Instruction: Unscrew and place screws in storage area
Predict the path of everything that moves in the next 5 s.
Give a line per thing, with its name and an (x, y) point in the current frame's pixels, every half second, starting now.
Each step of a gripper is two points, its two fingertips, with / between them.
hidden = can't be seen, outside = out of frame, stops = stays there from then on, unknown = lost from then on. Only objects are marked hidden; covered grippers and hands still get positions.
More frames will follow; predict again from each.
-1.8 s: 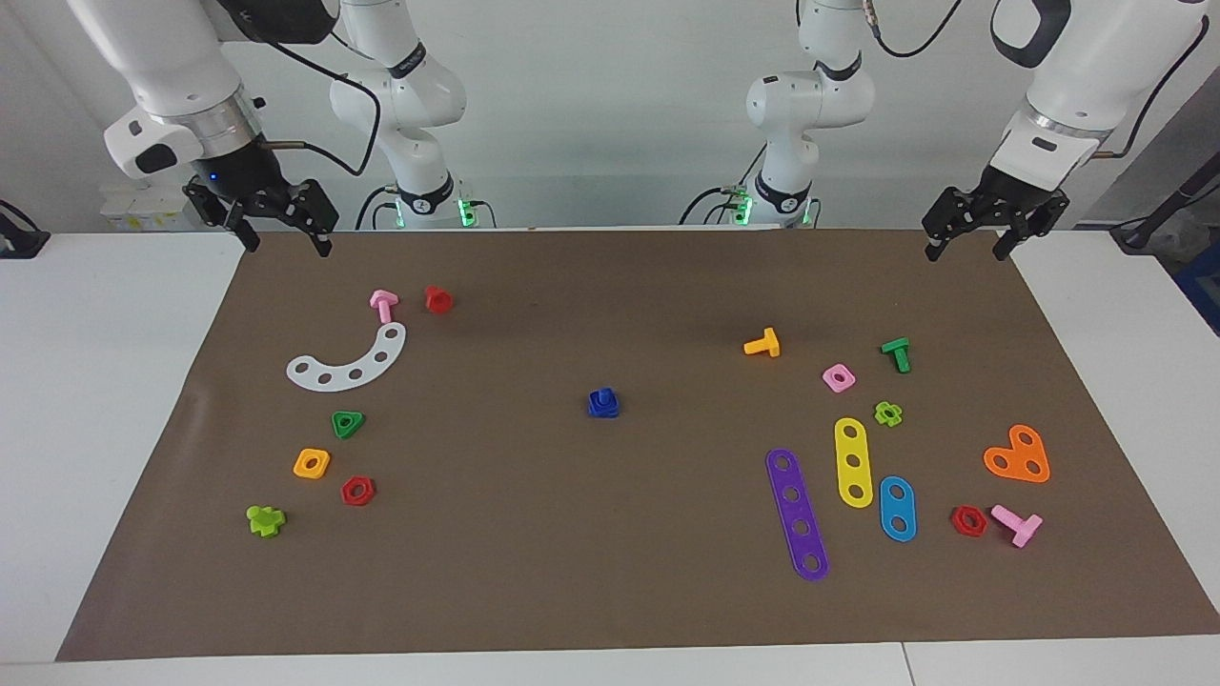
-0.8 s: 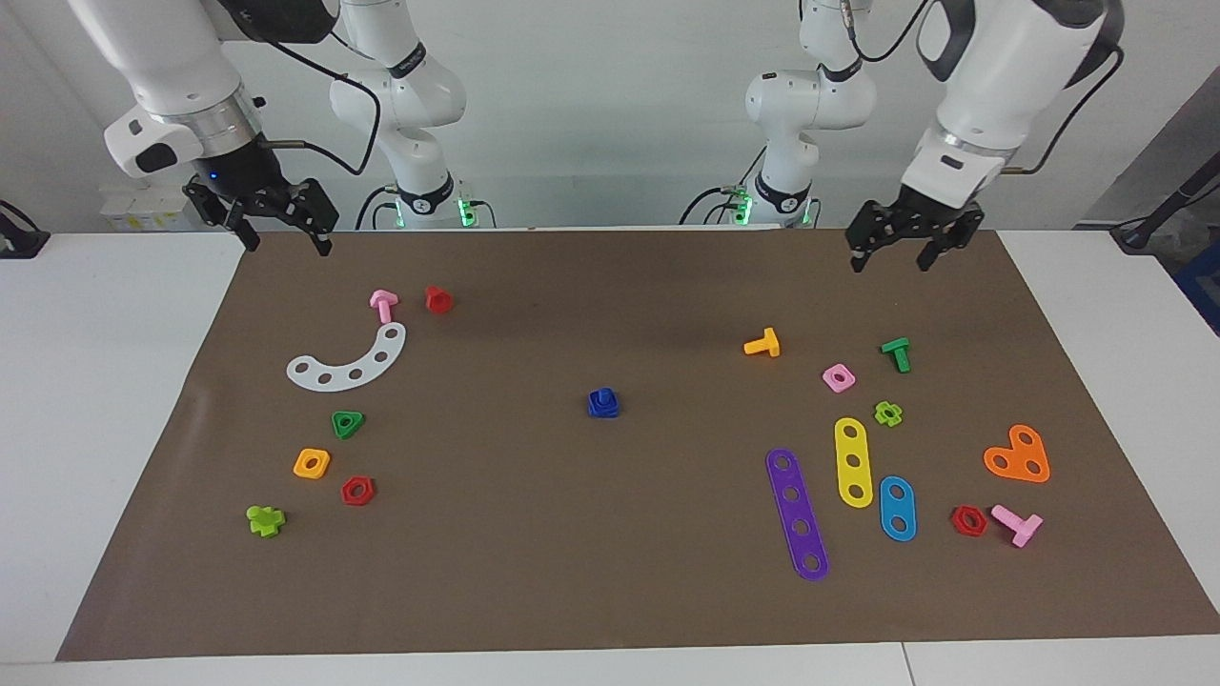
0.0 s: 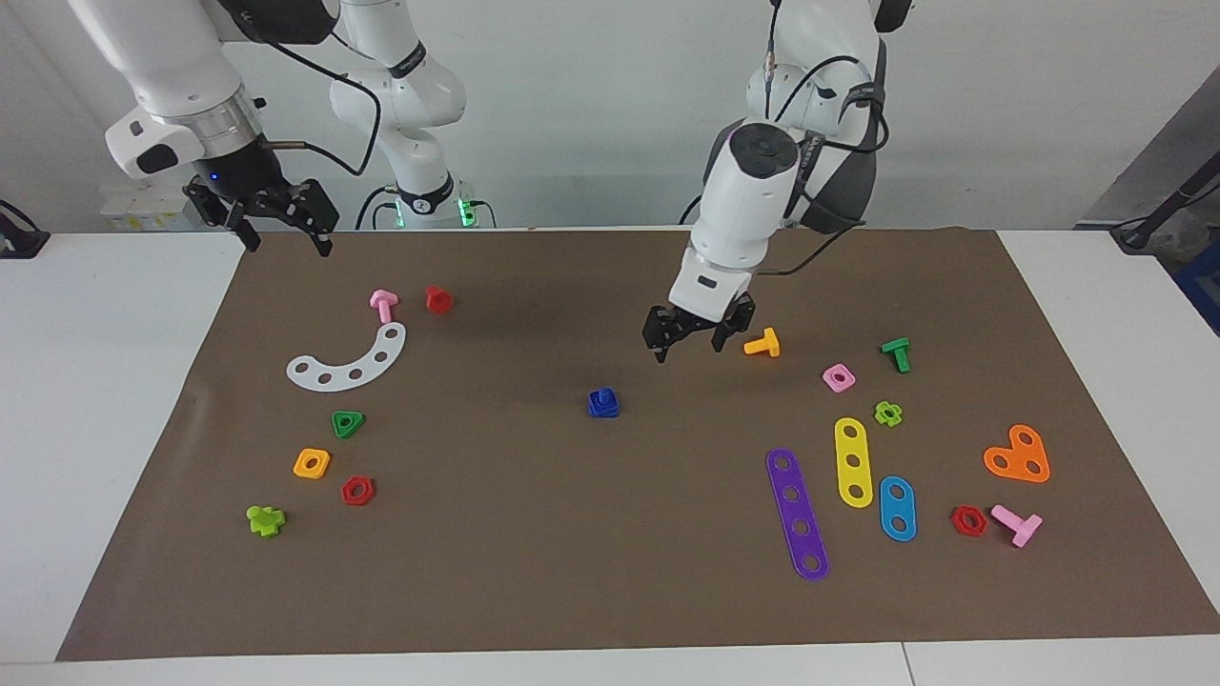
blue square nut: (602, 400) (602, 400) (602, 400) (603, 400) (604, 400) (606, 402) (668, 424) (729, 410) (760, 395) (767, 404) (770, 412)
robot's left gripper: (648, 363)/(699, 352) (574, 400)/(621, 390) (579, 401)/(619, 393) (582, 399)/(614, 393) (589, 402)/(614, 398) (594, 405)/(619, 400) (640, 419)/(666, 412) (715, 407)/(742, 405) (747, 385)/(772, 387) (760, 404)/(786, 407) (776, 399)/(828, 404)
robot's right gripper: (257, 247)/(325, 252) (257, 247)/(325, 252) (257, 247)/(325, 252) (257, 247)/(325, 252) (257, 246)/(325, 251) (257, 247)/(324, 252) (257, 247)/(324, 252) (279, 257)/(348, 259) (459, 339)/(523, 341) (587, 407)/(644, 405) (600, 430)/(648, 426)

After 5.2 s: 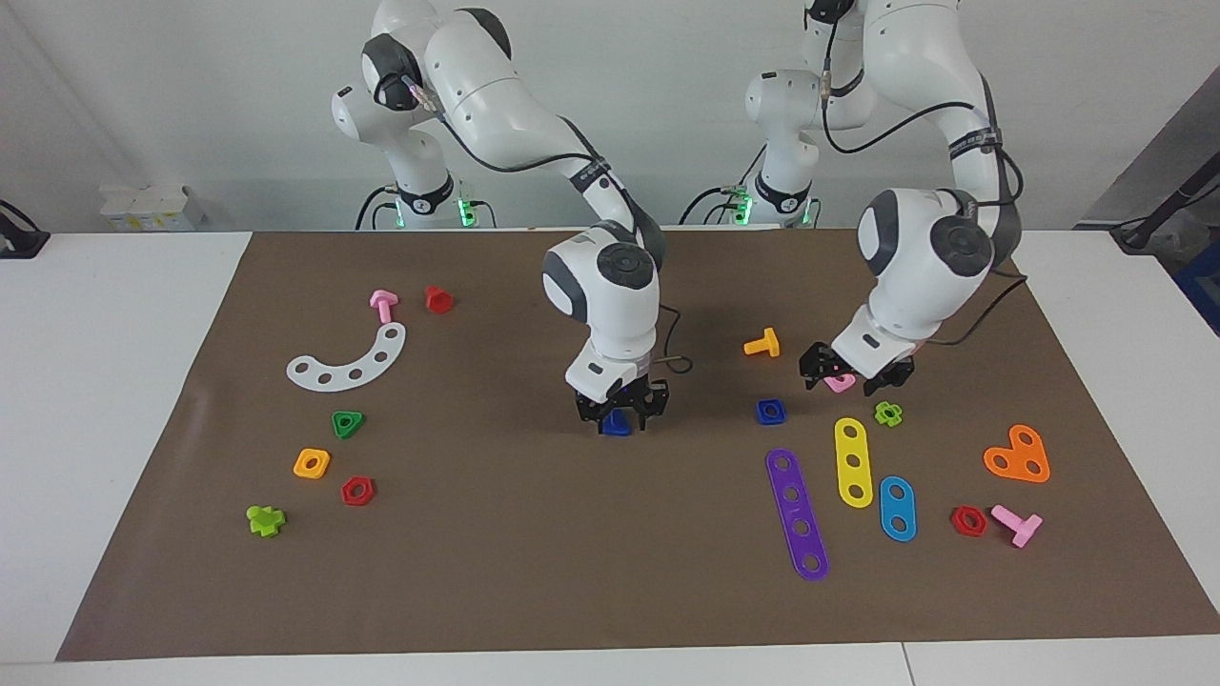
blue triangular-head screw: (616, 421) (616, 421) (617, 423) (601, 432) (501, 436) (396, 435) (389, 423) (395, 423) stops
robot's left gripper: (809, 384)/(862, 390) (895, 333)/(947, 335) (918, 255)/(977, 255) (917, 241)/(981, 240) (916, 242)/(980, 241) (916, 242)/(980, 241) (929, 241)/(992, 239) stops
robot's right gripper: (601, 430)/(639, 428) (604, 426)/(632, 424) (612, 426)/(624, 426) (599, 433)/(610, 433) (454, 437)/(467, 436) (385, 439)/(397, 438) (381, 420)/(392, 419) (384, 423)/(397, 422) (349, 416)/(406, 412) (288, 346)/(353, 352) (236, 249)/(306, 259)

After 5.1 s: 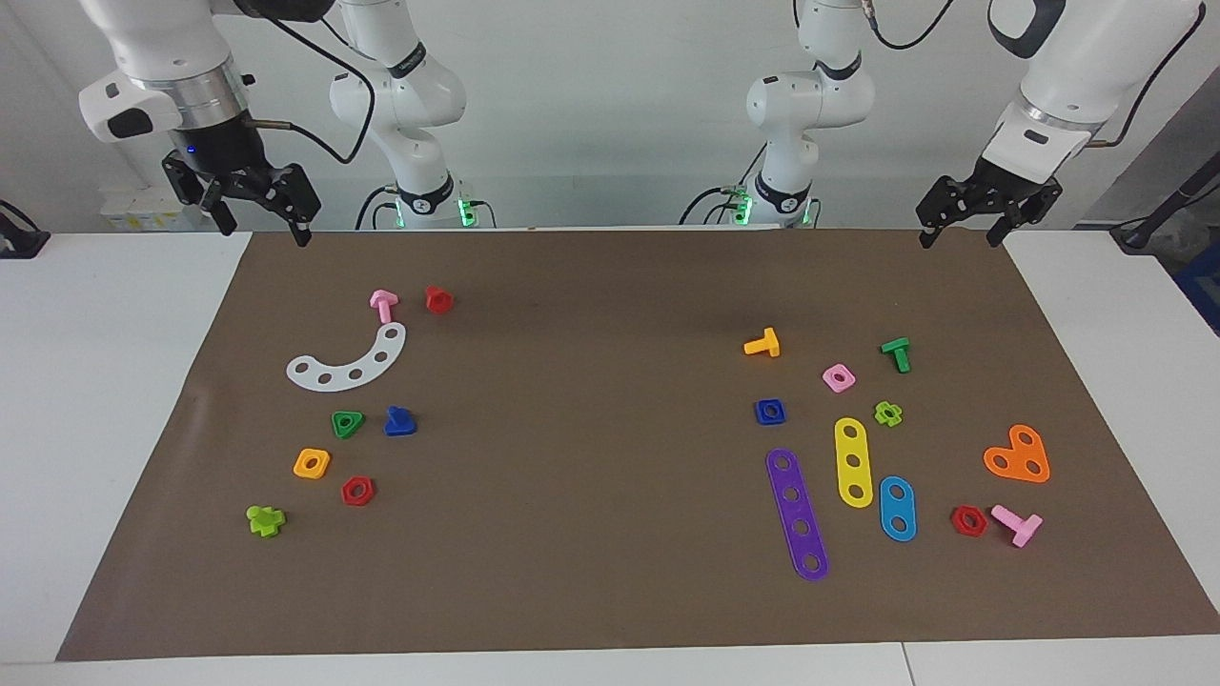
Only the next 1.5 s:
robot's right gripper: (232, 232)/(302, 243) (251, 240)/(320, 250) stops

